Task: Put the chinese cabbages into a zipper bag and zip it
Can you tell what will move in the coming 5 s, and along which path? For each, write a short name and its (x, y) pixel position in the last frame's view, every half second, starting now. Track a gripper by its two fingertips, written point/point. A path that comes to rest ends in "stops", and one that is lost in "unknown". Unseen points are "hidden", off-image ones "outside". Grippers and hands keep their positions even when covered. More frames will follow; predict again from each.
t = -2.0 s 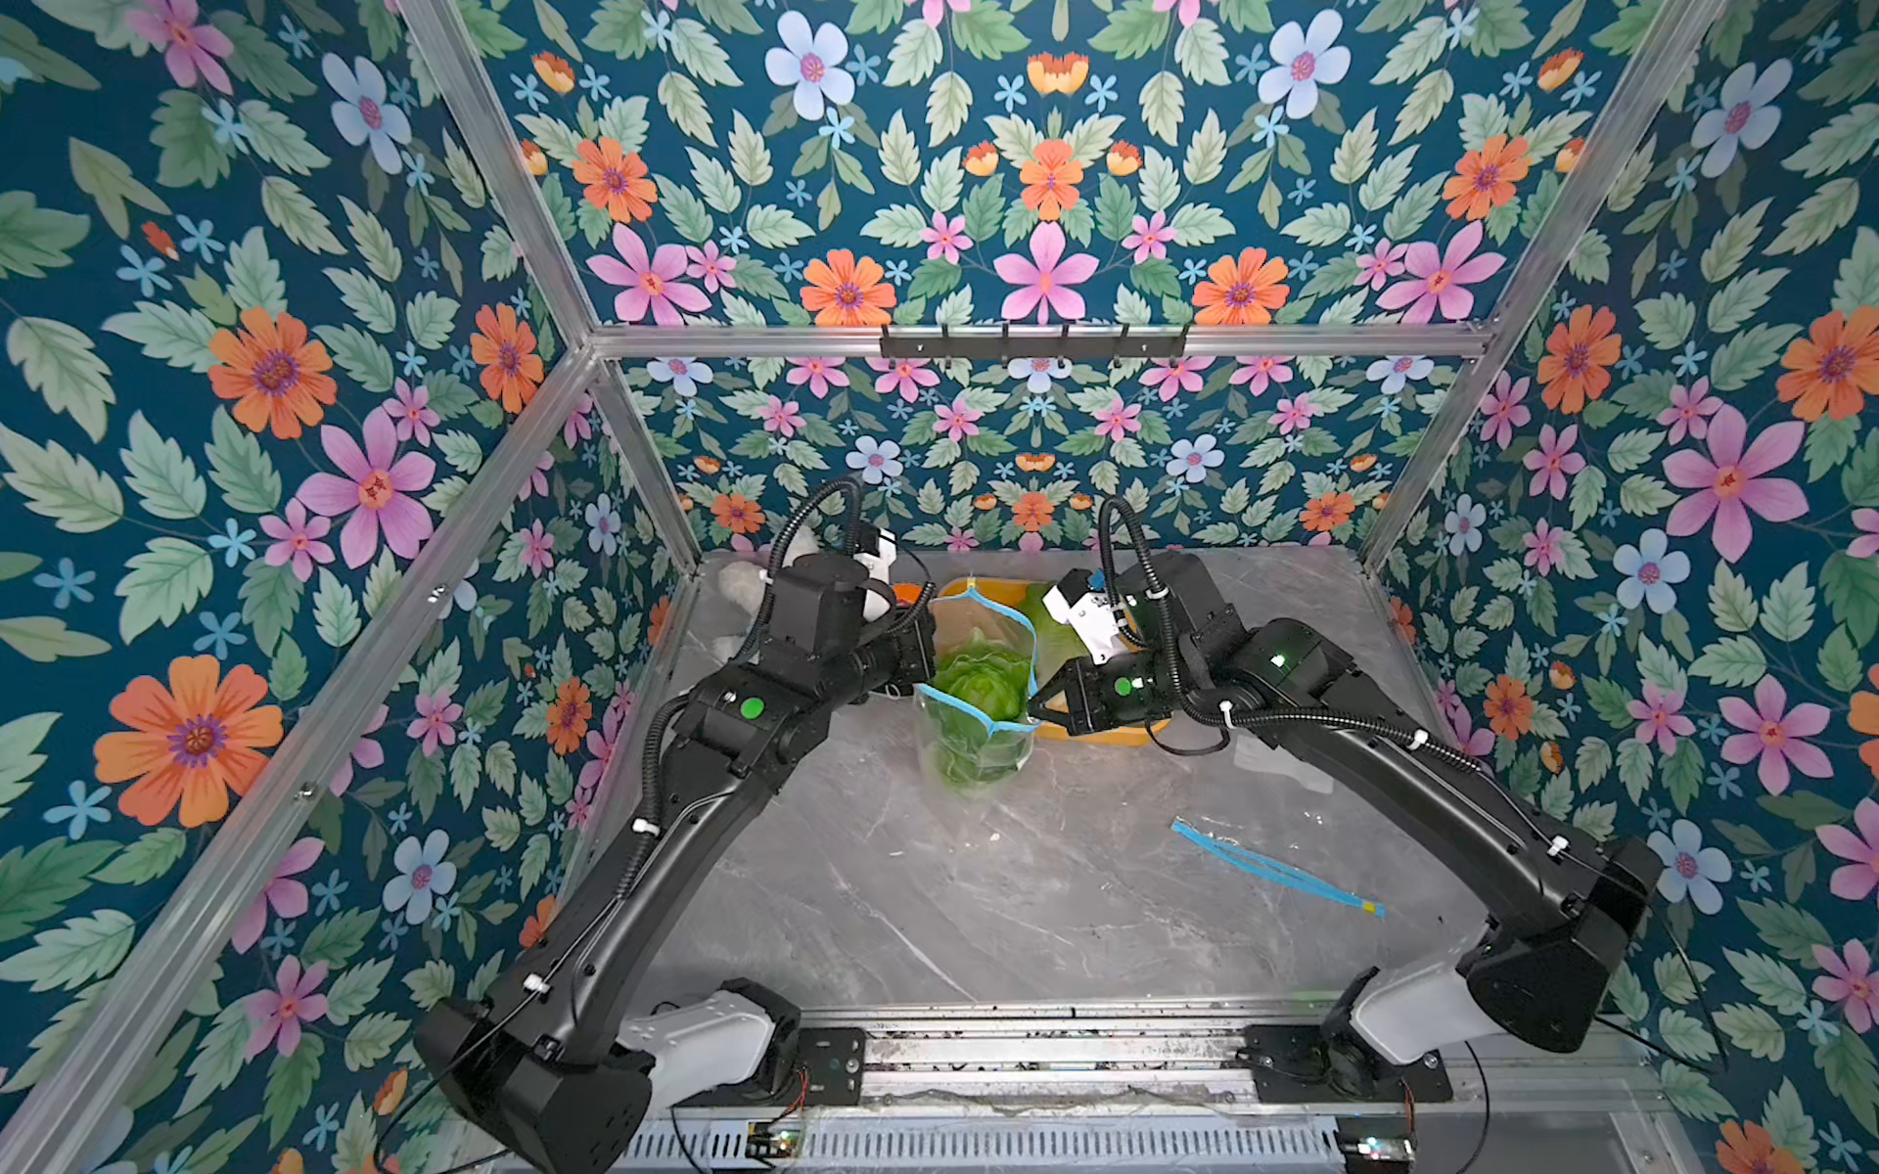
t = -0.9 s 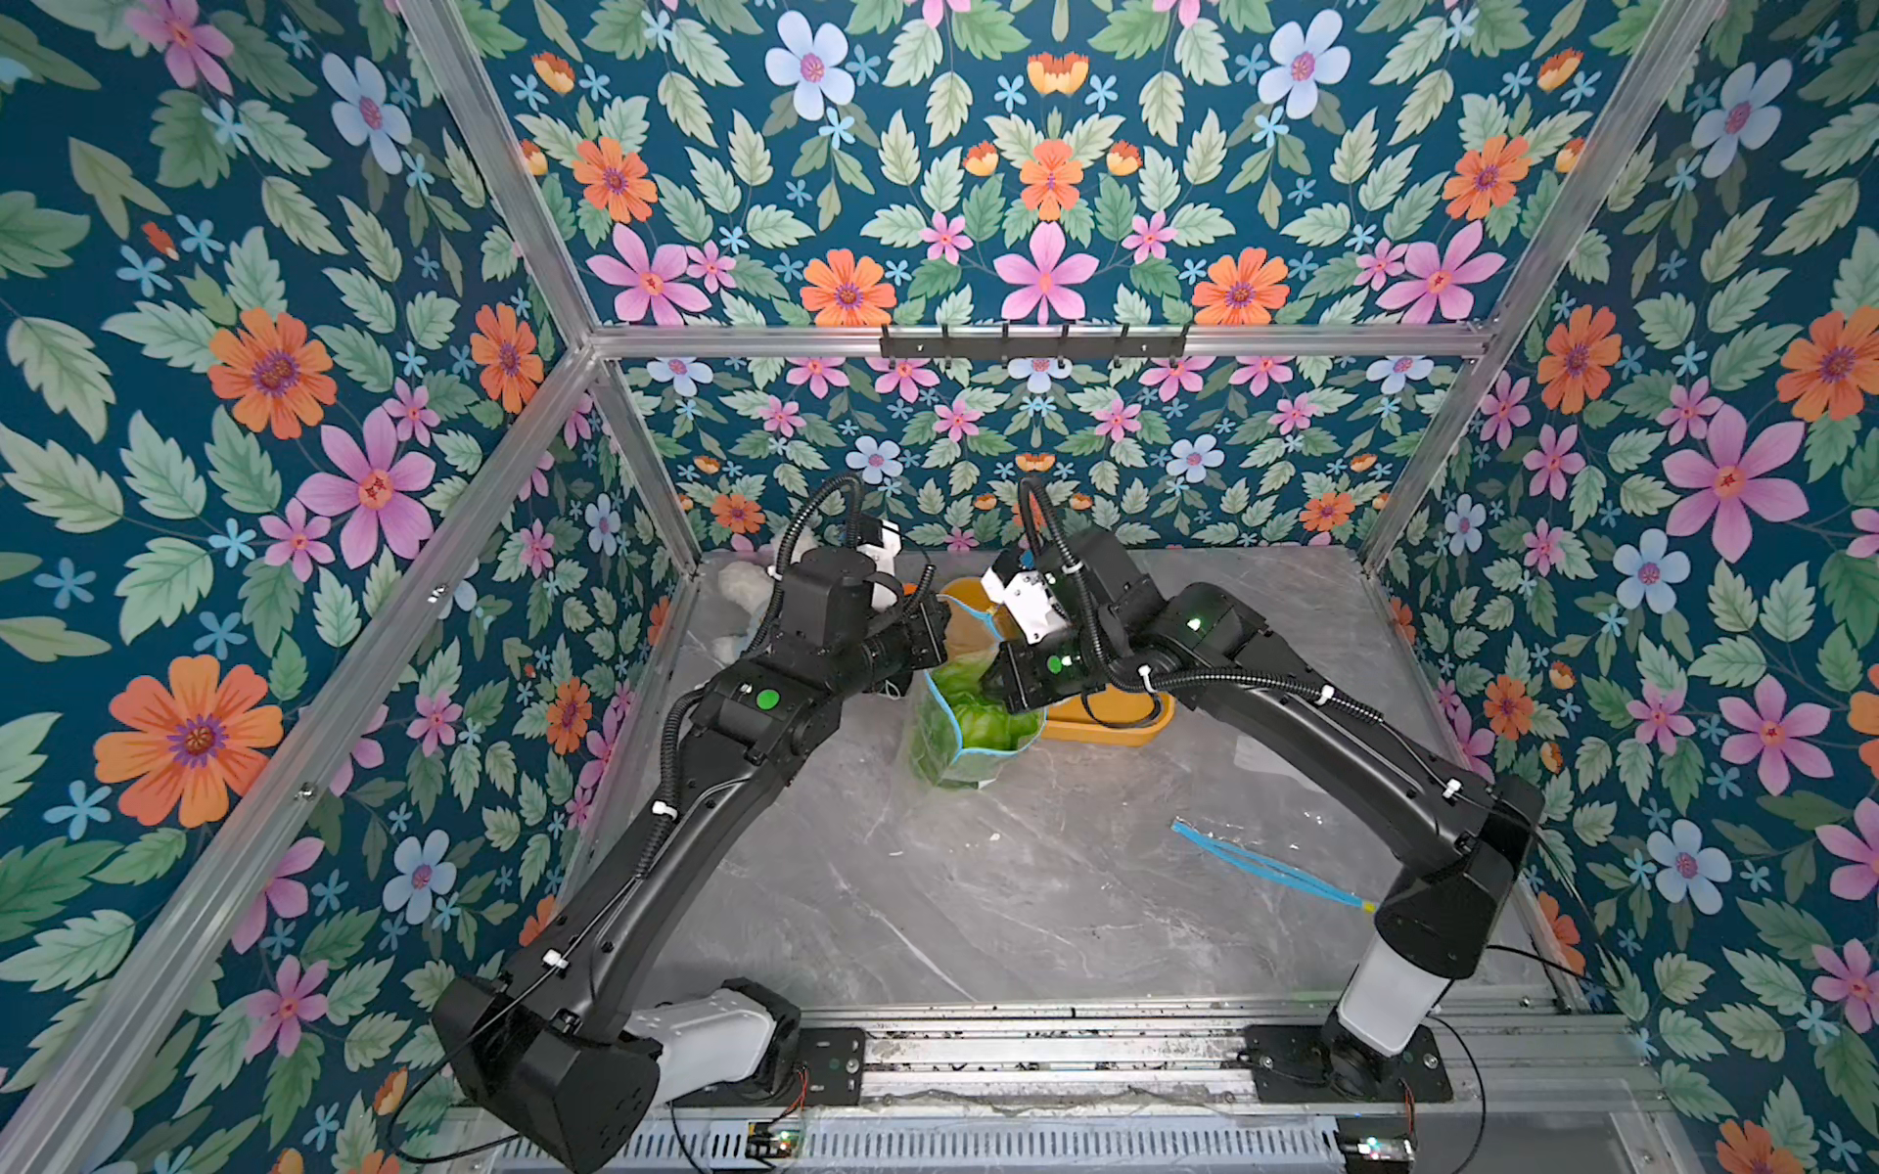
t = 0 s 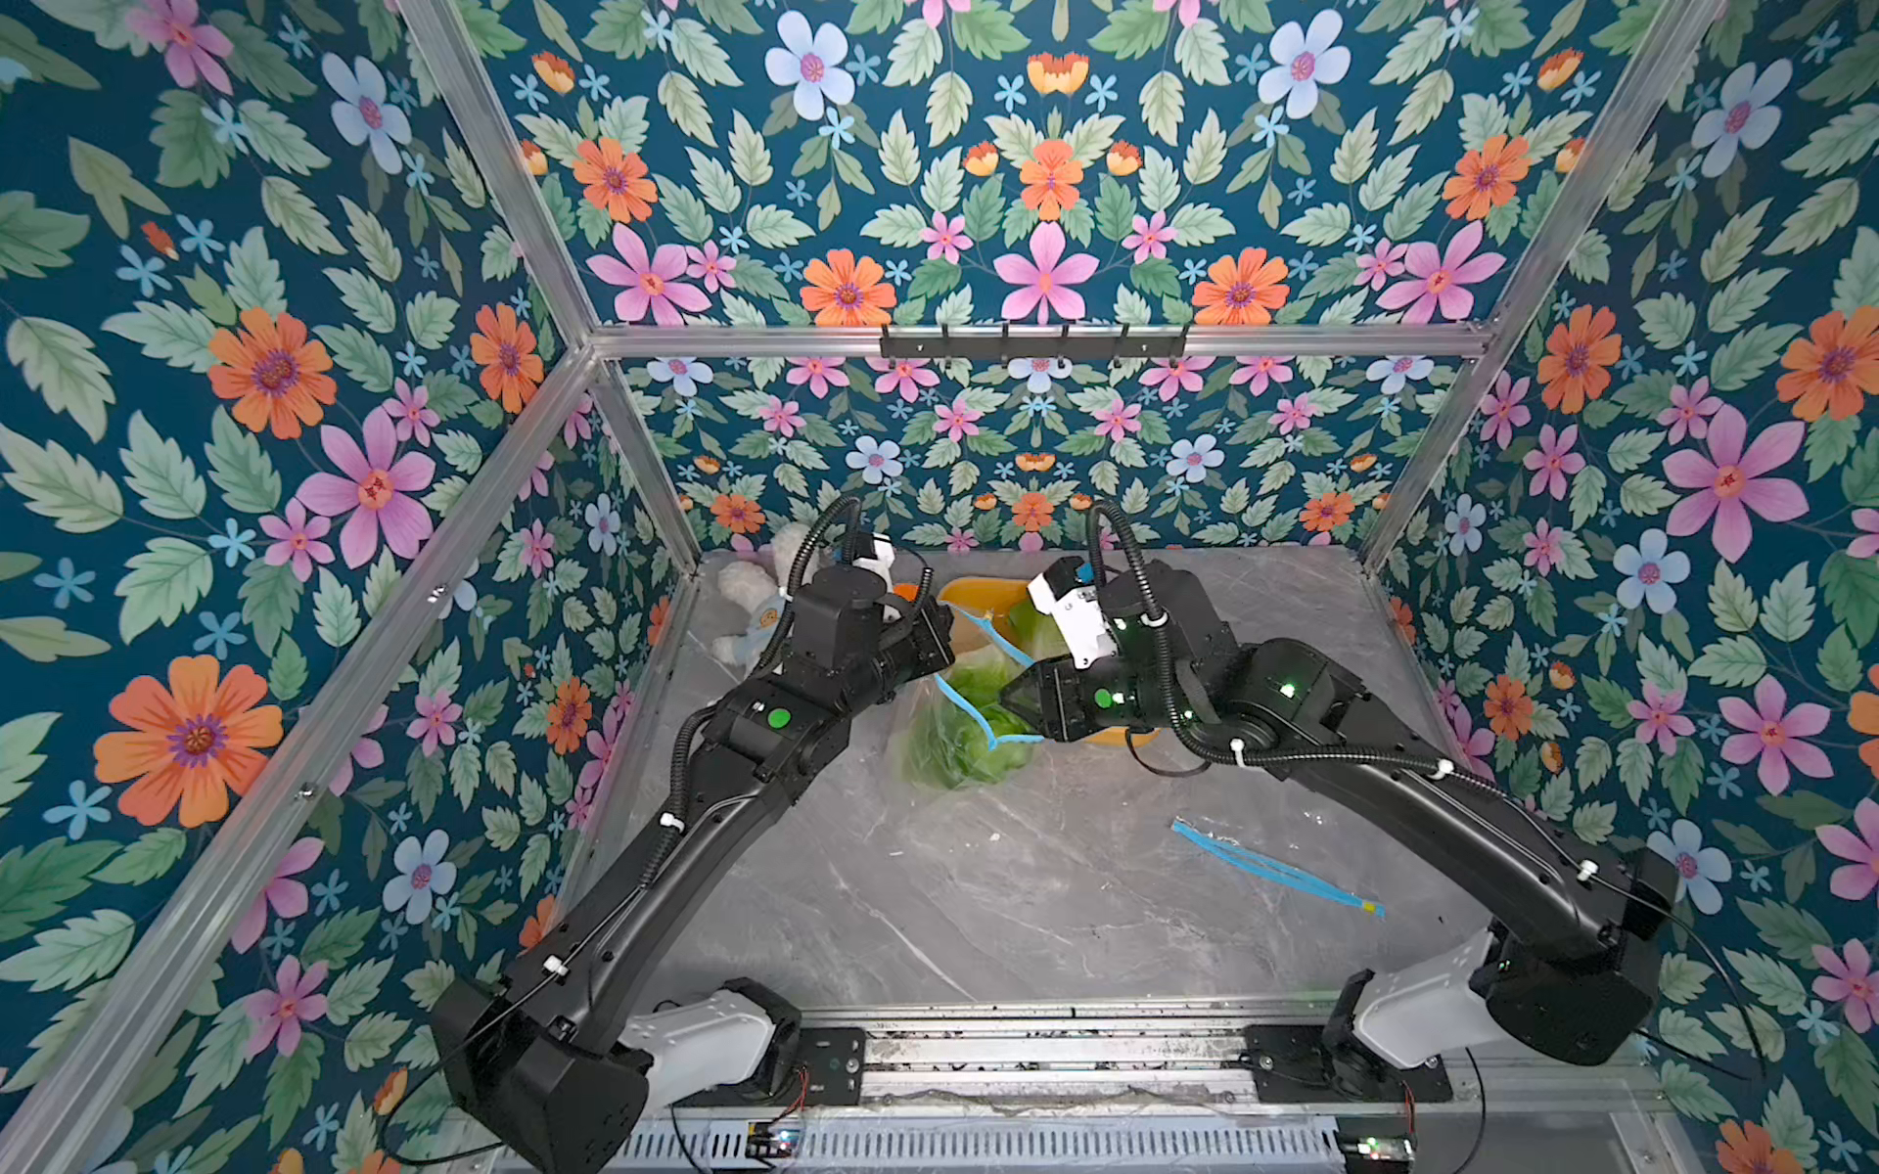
clear zipper bag: (963, 713) (972, 713) (966, 710) (988, 686) (1077, 747) (1077, 751) (1104, 757) (1101, 748) (1105, 750) (1120, 748) (1148, 744)
chinese cabbage: (972, 725) (978, 722) (972, 722) (989, 680) (1082, 752) (1077, 763) (1107, 772) (1101, 760) (1105, 764) (1118, 761) (1141, 761)
chinese cabbage: (945, 748) (945, 748) (945, 748) (994, 739) (1075, 777) (1080, 781) (1107, 790) (1104, 784) (1107, 785) (1113, 781) hidden
robot's left gripper: (951, 615)/(952, 615) (951, 612)/(952, 611) (950, 612)/(951, 611) (946, 592)/(948, 592) (914, 610)/(962, 615) (960, 688)/(998, 730) (1020, 697)/(1040, 743) (1033, 714)/(1048, 763) (1050, 710)/(1056, 728) (1054, 712)/(1054, 714) (1077, 725)/(1078, 727)
robot's right gripper: (1000, 697)/(1023, 691) (1039, 741)/(1068, 744) (1025, 733)/(1044, 739) (1044, 673)/(1046, 673) (1091, 666)/(1092, 665) (1127, 670)/(1128, 670) (1127, 669)/(1128, 669) (1131, 656)/(1132, 656) (1130, 665)/(1131, 665) (1162, 650)/(1163, 650) (1147, 654)/(1148, 655)

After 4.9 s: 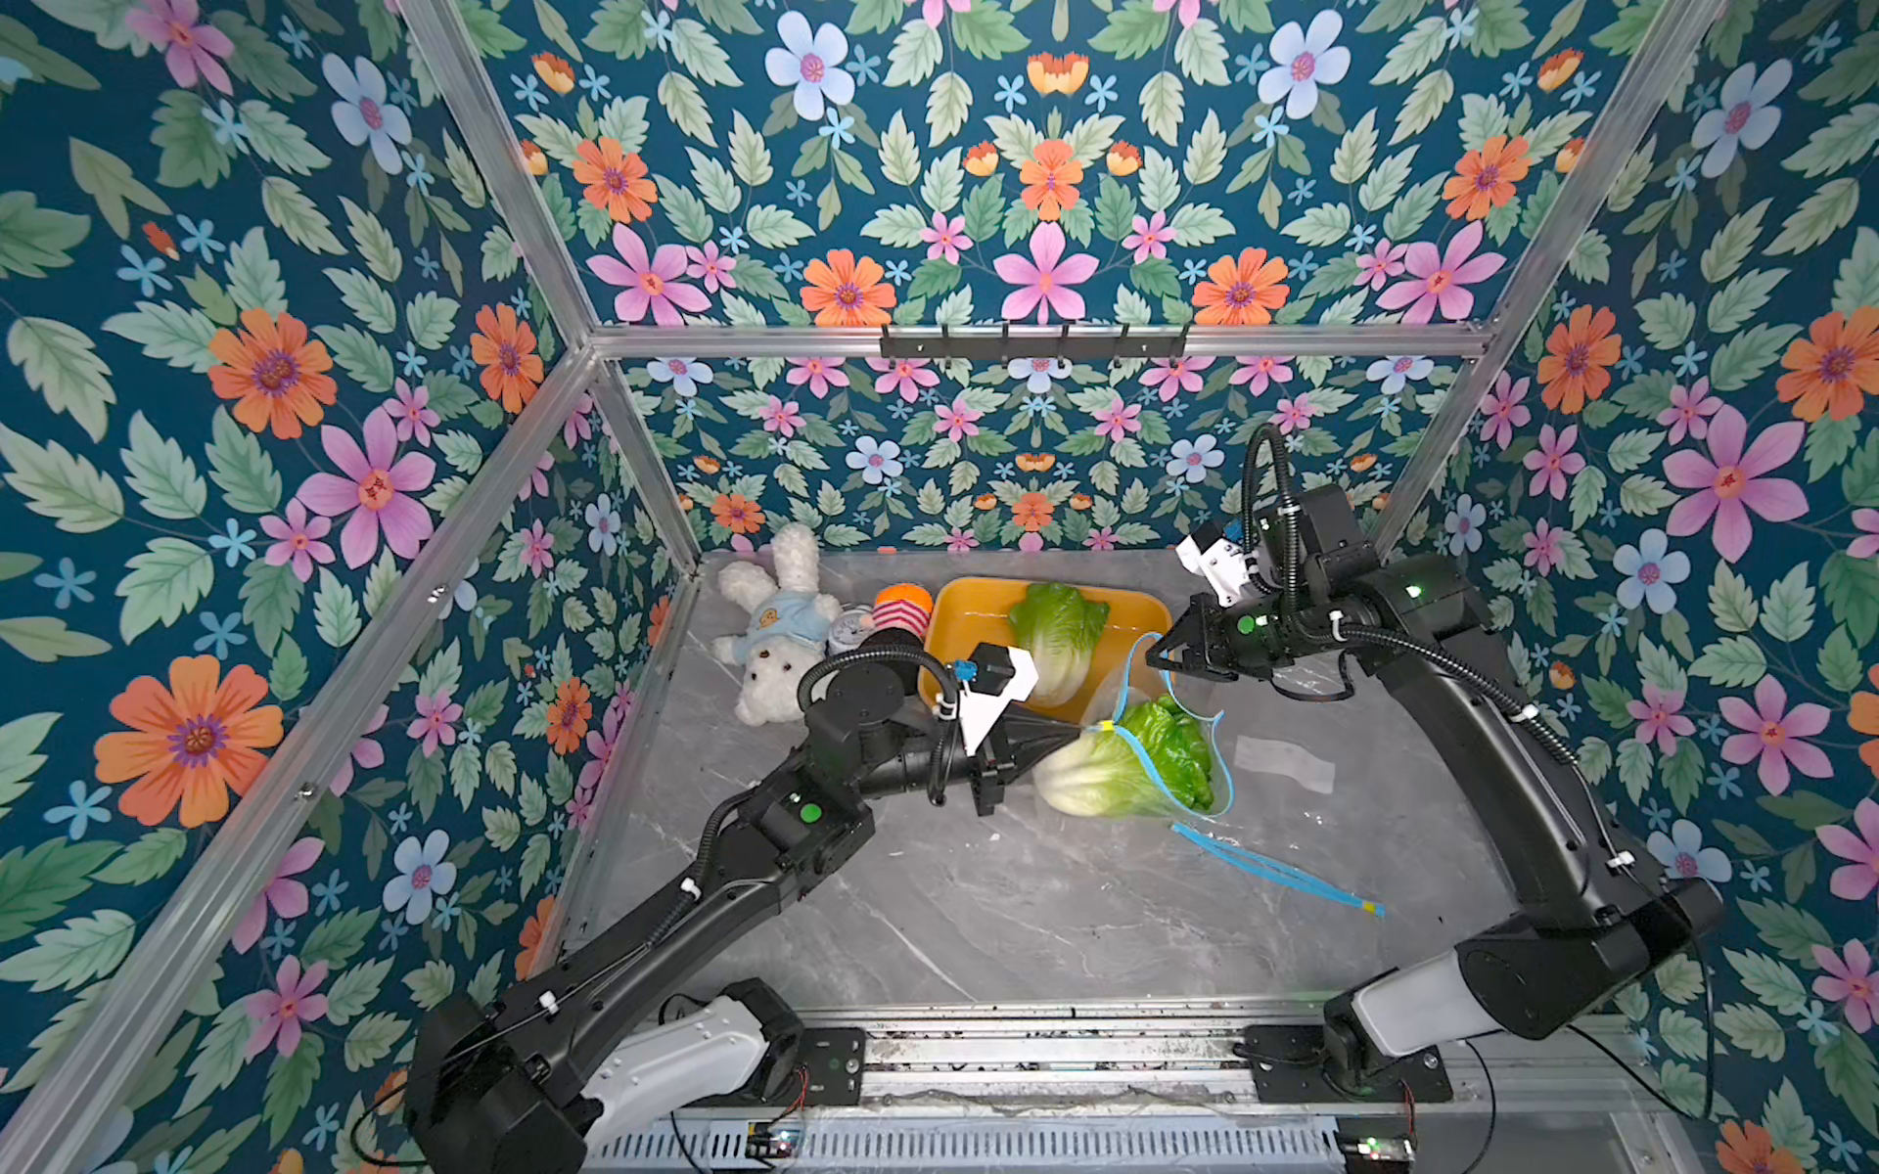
clear zipper bag: (1136, 745) (1169, 735) (1154, 722) (1148, 716) (1113, 699) (1106, 699) (1099, 699) (1076, 695) (1048, 698) (1045, 713) (1046, 718)
chinese cabbage: (1130, 763) (1160, 754) (1142, 743) (1139, 734) (1098, 710) (1094, 704) (1088, 700) (1075, 687) (1063, 676) (1062, 694) (1065, 705)
chinese cabbage: hidden hidden hidden hidden (1101, 751) (1094, 754) (1086, 753) (1062, 754) (1025, 756) (1008, 761) (1009, 773)
robot's left gripper: (1077, 726)/(1078, 729) (1062, 720)/(1078, 745) (1085, 696)/(1114, 746) (1114, 706)/(1115, 708) (1057, 670)/(1058, 671) (1042, 655)/(1043, 656) (1039, 637)/(1040, 638) (1018, 629)/(1019, 630) (1031, 629)/(1033, 629) (1038, 640)/(1038, 641) (1037, 653)/(1038, 654)
robot's right gripper: (1149, 659)/(1150, 659) (1143, 629)/(1144, 630) (1130, 624)/(1131, 624) (1128, 617)/(1130, 618) (1140, 605)/(1163, 611) (1182, 652)/(1232, 655) (1217, 647)/(1219, 647) (1206, 644)/(1231, 647) (1101, 609)/(1122, 594) (1076, 640)/(1085, 612) (1046, 647)/(1051, 617)

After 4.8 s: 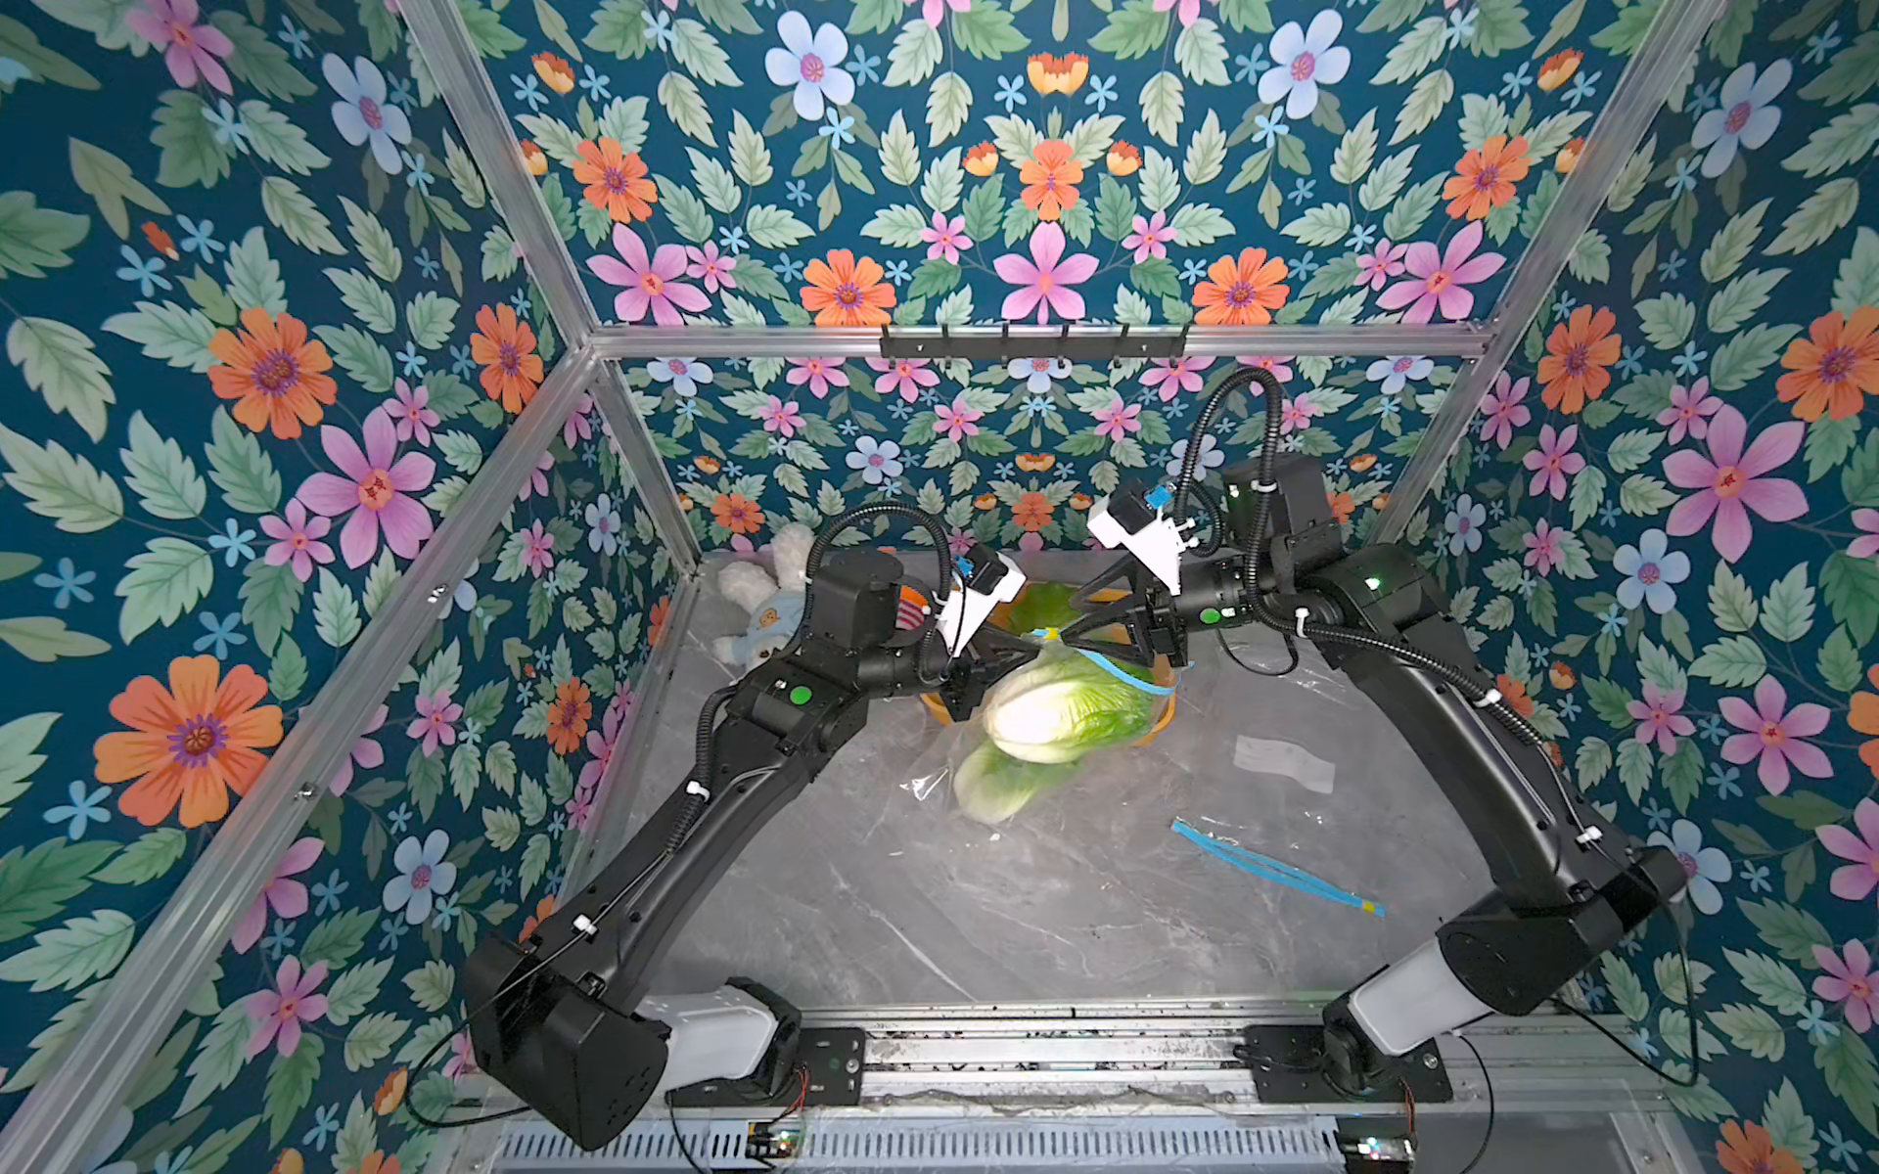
clear zipper bag: (1048, 716) (1044, 721) (1045, 719) (1057, 719) (1063, 713) (1036, 696) (1027, 679) (967, 680) (902, 710) (877, 753) (857, 790)
chinese cabbage: (1066, 704) (1064, 707) (1066, 707) (1072, 704) (1072, 699) (1045, 681) (1024, 674) (960, 683) (907, 712) (904, 752) (899, 787)
chinese cabbage: (1013, 772) (1004, 774) (1004, 769) (1013, 775) (1039, 766) (1037, 761) (1025, 748) (954, 739) (871, 752) (826, 778) (804, 790)
robot's left gripper: (1039, 648)/(1040, 650) (1037, 653)/(1038, 654) (1038, 652)/(1038, 654) (1035, 645)/(1036, 647) (1004, 632)/(1004, 633) (959, 607)/(960, 608) (926, 593)/(928, 593) (901, 592)/(902, 592) (846, 604)/(848, 604) (927, 666)/(929, 666) (882, 667)/(917, 666)
robot's right gripper: (1063, 635)/(1069, 604) (1044, 645)/(1048, 621) (1042, 641)/(1042, 637) (1067, 633)/(1068, 629) (1101, 639)/(1102, 635) (1127, 638)/(1129, 634) (1149, 644)/(1151, 641) (1133, 651)/(1135, 648) (958, 774)/(960, 772) (995, 800)/(999, 800) (924, 814)/(952, 812)

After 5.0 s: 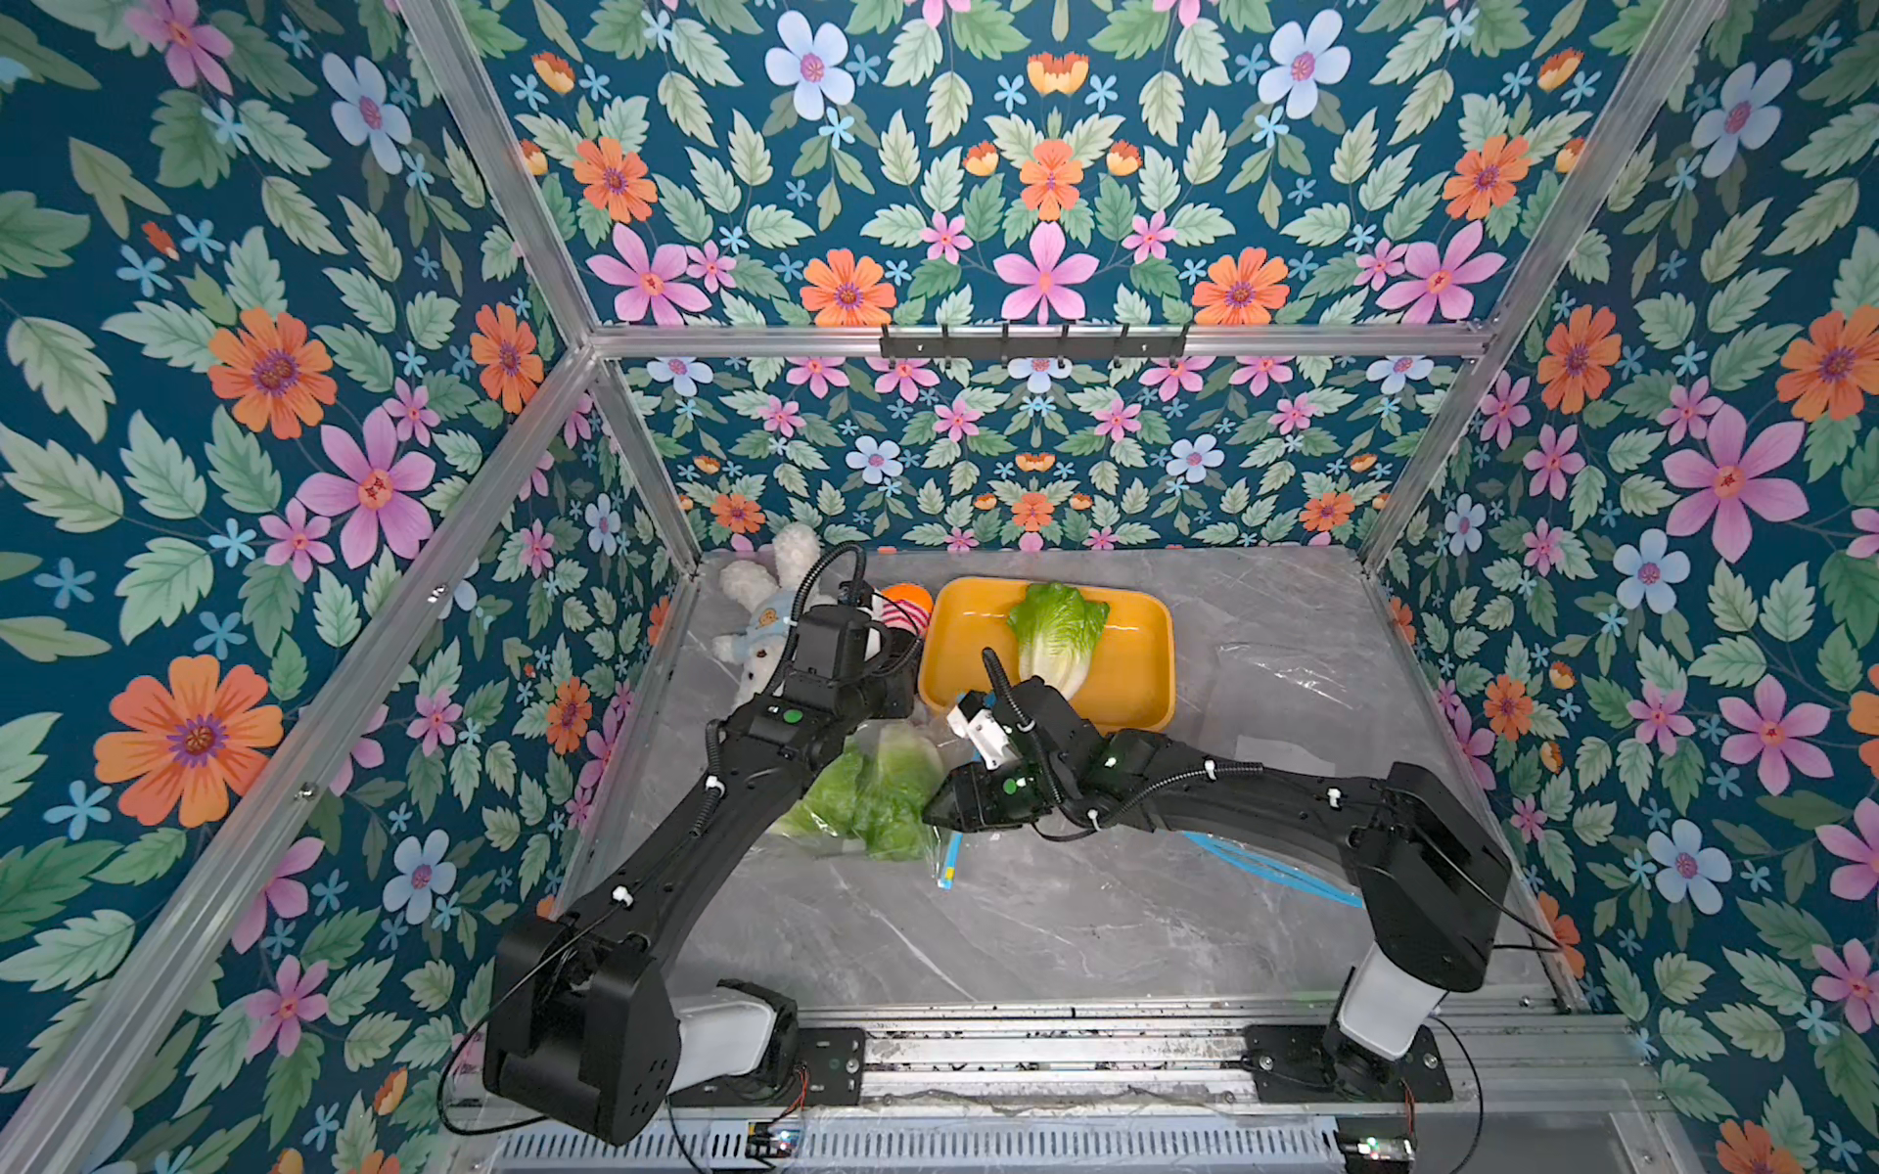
clear zipper bag: (1283, 795) (1283, 795) (1283, 795) (1283, 795) (1283, 795) (1283, 781) (1287, 755) (1287, 710) (1275, 684) (1227, 663) (1072, 628)
robot's left gripper: (883, 670)/(917, 670) (935, 668)/(984, 677) (1032, 694)/(1089, 722) (1020, 700)/(1081, 734) (1016, 691)/(1080, 726) (1015, 688)/(1080, 723) (1012, 682)/(1079, 719) (1004, 670)/(1072, 708) (957, 643)/(1034, 679) (902, 625)/(987, 649) (849, 572)/(948, 598)
robot's right gripper: (924, 816)/(949, 815) (1072, 783)/(1133, 797) (1214, 834)/(1270, 891) (1227, 848)/(1263, 921) (1248, 823)/(1266, 890) (1270, 819)/(1276, 857) (1289, 809)/(1289, 810) (1306, 746)/(1307, 747) (1338, 676)/(1339, 677) (1257, 614)/(1258, 615) (1052, 572)/(1053, 572)

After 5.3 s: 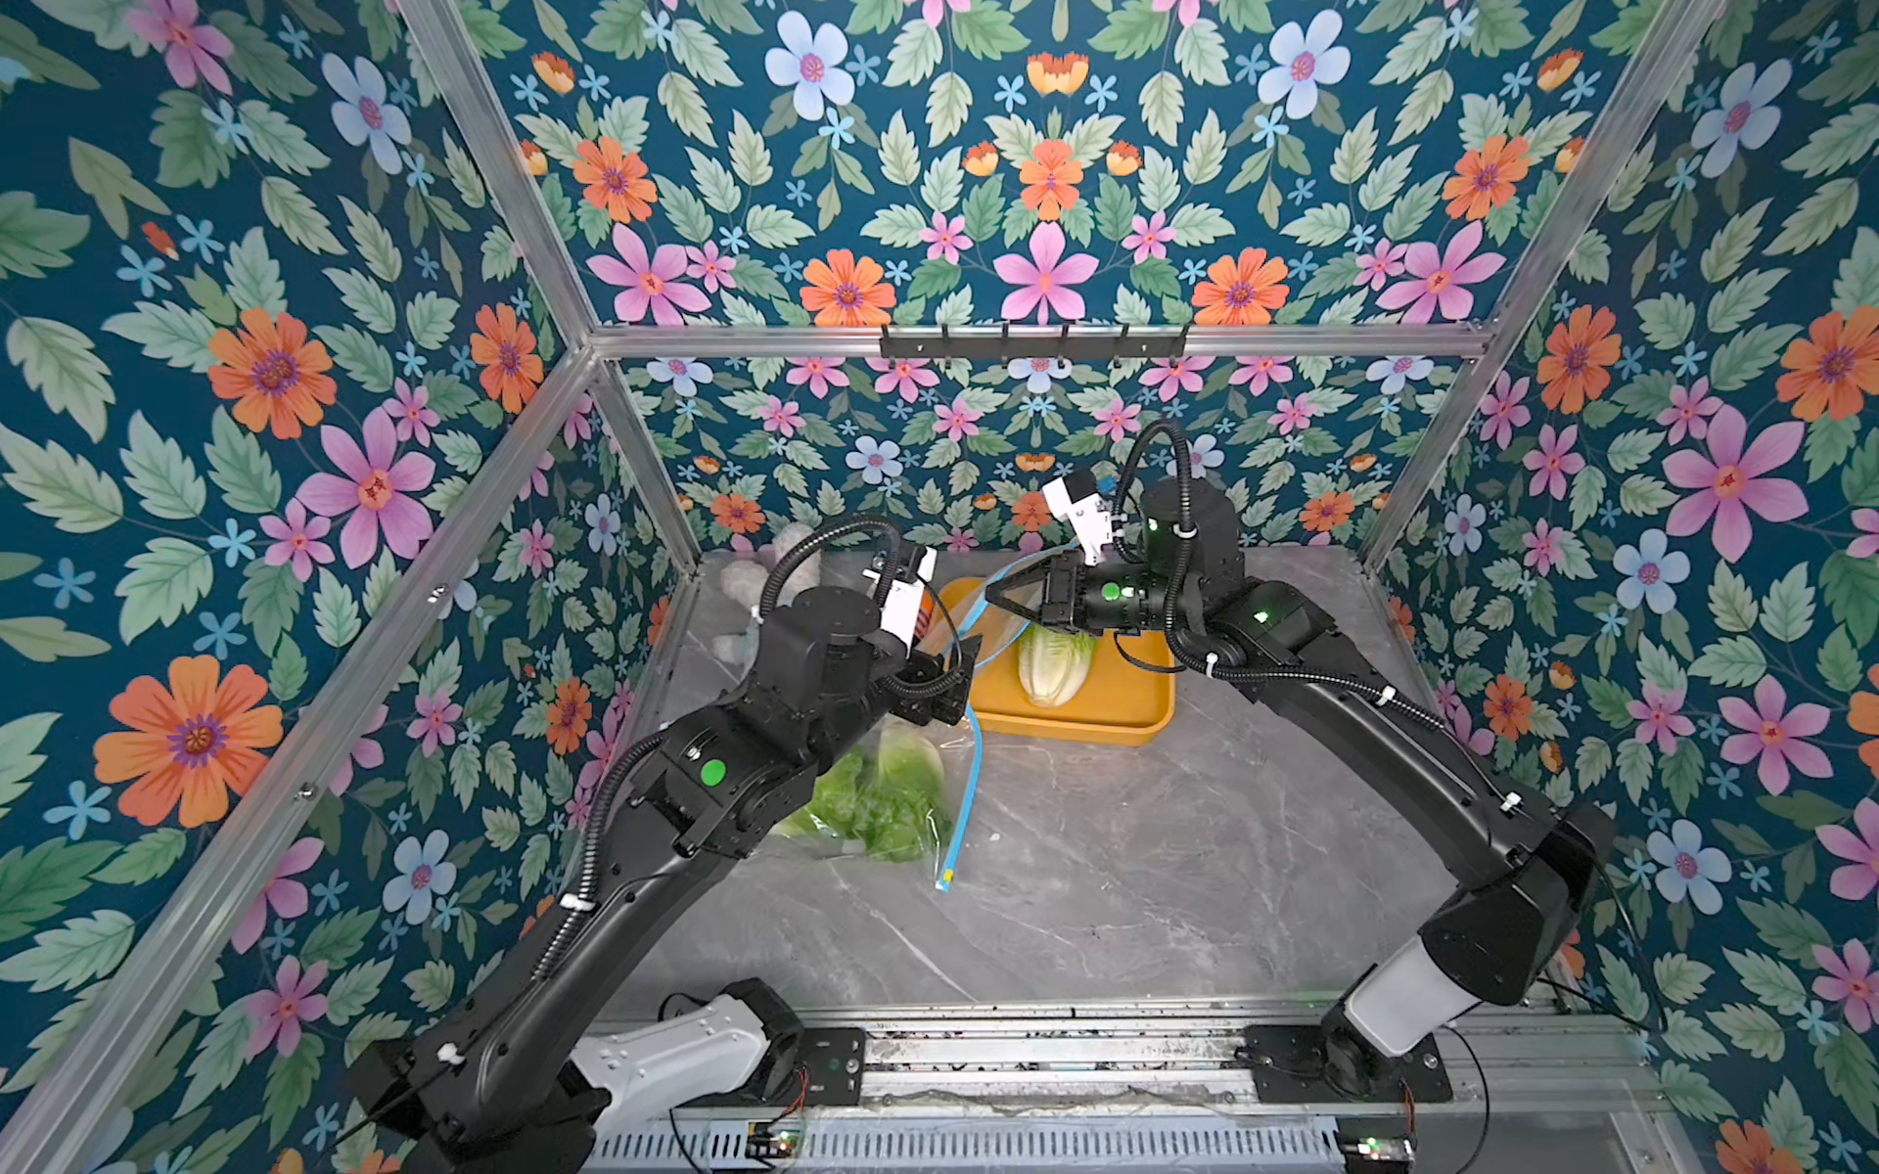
clear zipper bag: (998, 622) (972, 640) (982, 635) (992, 628) (971, 635) (940, 668) (918, 734) (912, 734) (908, 733) (920, 718) (931, 710)
robot's left gripper: (894, 608)/(980, 643) (930, 626)/(977, 648) (953, 620)/(955, 621) (961, 615)/(963, 616) (948, 597)/(950, 597) (883, 596)/(885, 596) (901, 671)/(946, 685) (906, 660)/(917, 664) (905, 655)/(907, 655) (917, 653)/(919, 654) (931, 652)/(933, 653)
robot's right gripper: (988, 591)/(988, 592) (978, 603)/(979, 603) (983, 607)/(994, 613) (1037, 623)/(1075, 636) (1047, 649)/(1059, 653) (954, 663)/(954, 663) (947, 688)/(947, 688) (961, 703)/(963, 703) (959, 693)/(975, 694) (1044, 615)/(1063, 624) (1078, 579)/(1105, 594)

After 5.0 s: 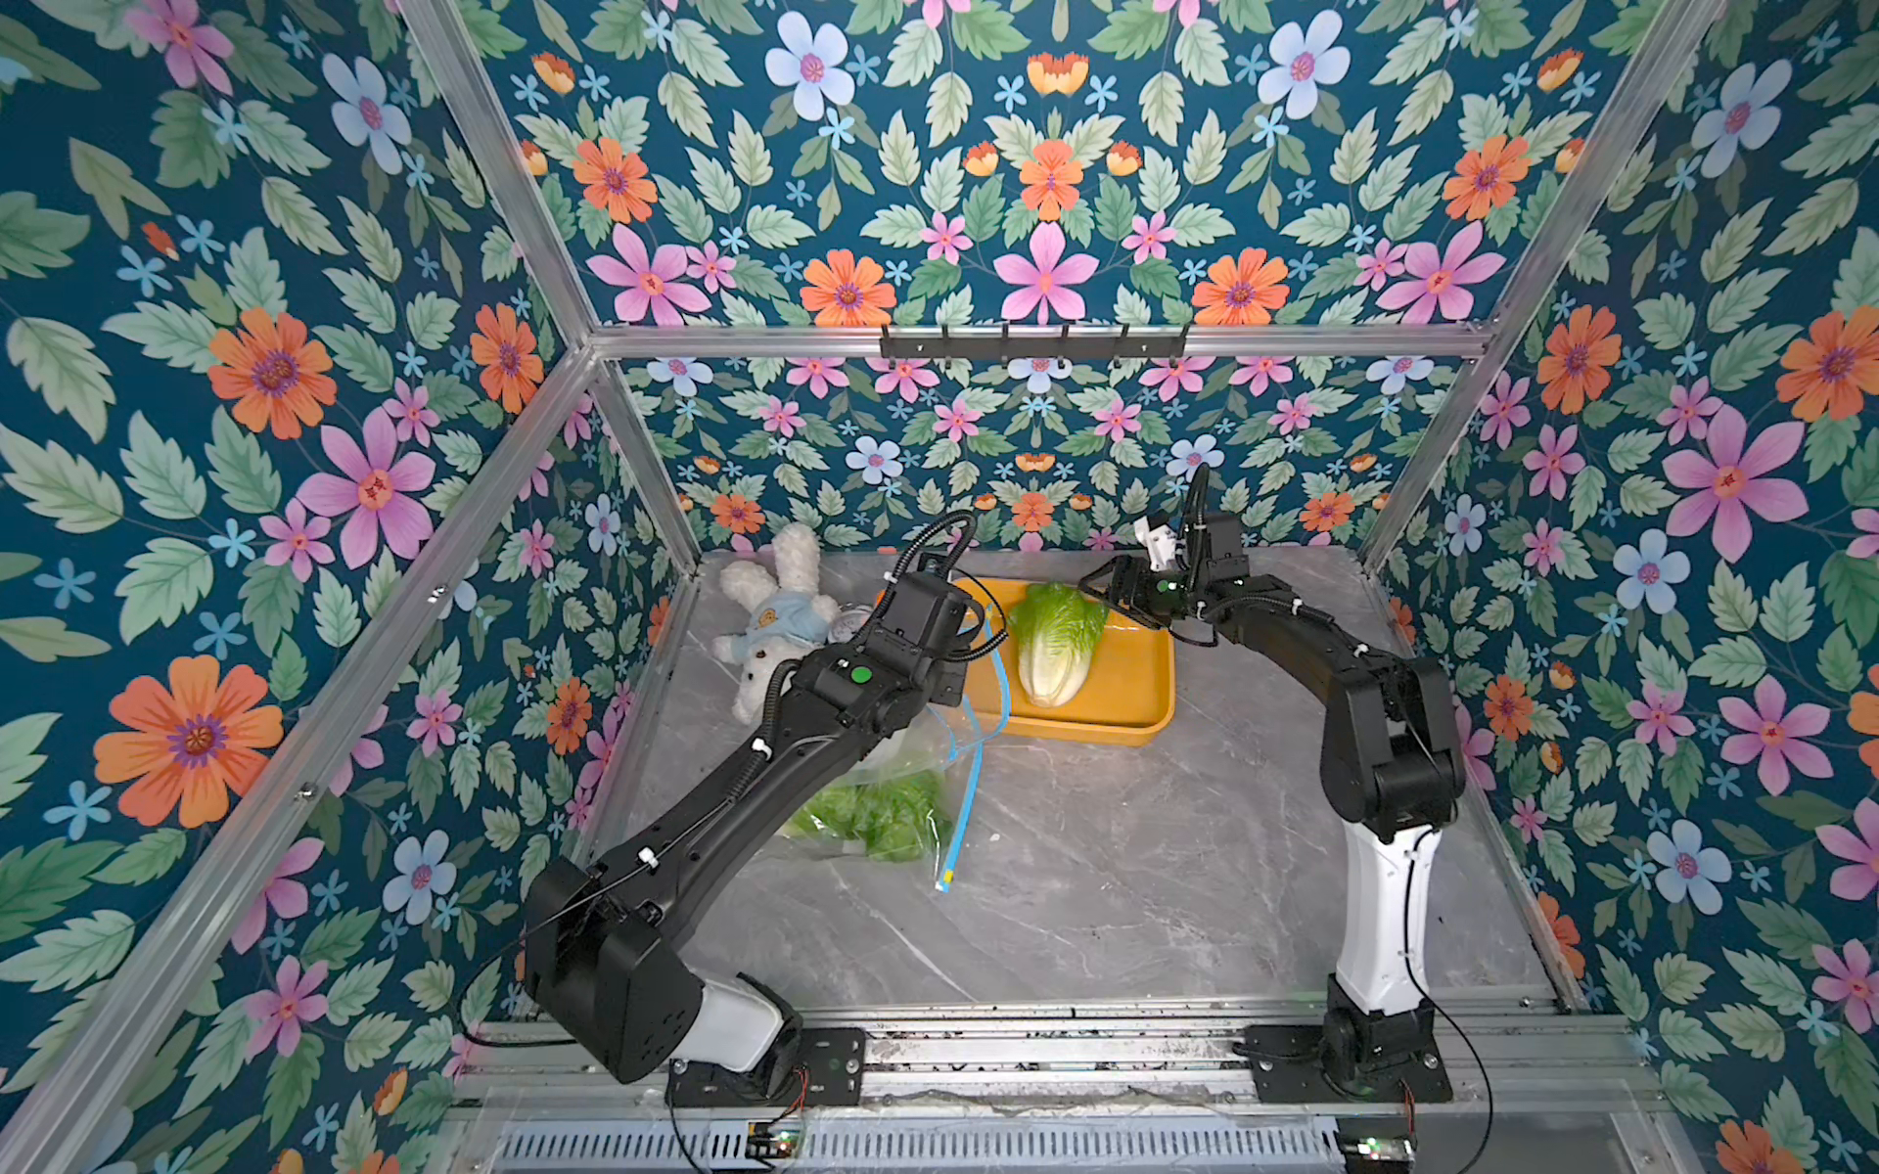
chinese cabbage: (1057, 640) (1054, 647) (1049, 661) (1045, 672) (1047, 669) (1082, 642) (1124, 604) (1097, 622) (1070, 641) (1050, 651) (1033, 659)
clear zipper bag: (931, 710) (932, 709) (930, 711) (928, 713) (928, 712) (933, 703) (947, 674) (956, 664) (966, 654) (980, 653) (994, 655)
robot's left gripper: (930, 652)/(932, 653) (930, 649)/(932, 649) (923, 651)/(925, 651) (927, 648)/(929, 649) (931, 647)/(932, 647) (945, 639)/(946, 639) (966, 637)/(968, 637) (978, 633)/(979, 633) (992, 614)/(993, 614) (1010, 604)/(1012, 604) (1036, 587)/(1037, 587)
robot's right gripper: (1080, 582)/(1106, 598) (1052, 578)/(1079, 591) (1058, 629)/(1076, 639) (1051, 630)/(1078, 642) (1069, 642)/(1072, 643) (1105, 608)/(1105, 608) (1162, 571)/(1163, 572) (1108, 598)/(1108, 598) (1093, 611)/(1094, 612) (1069, 623)/(1070, 623) (1038, 616)/(1039, 616)

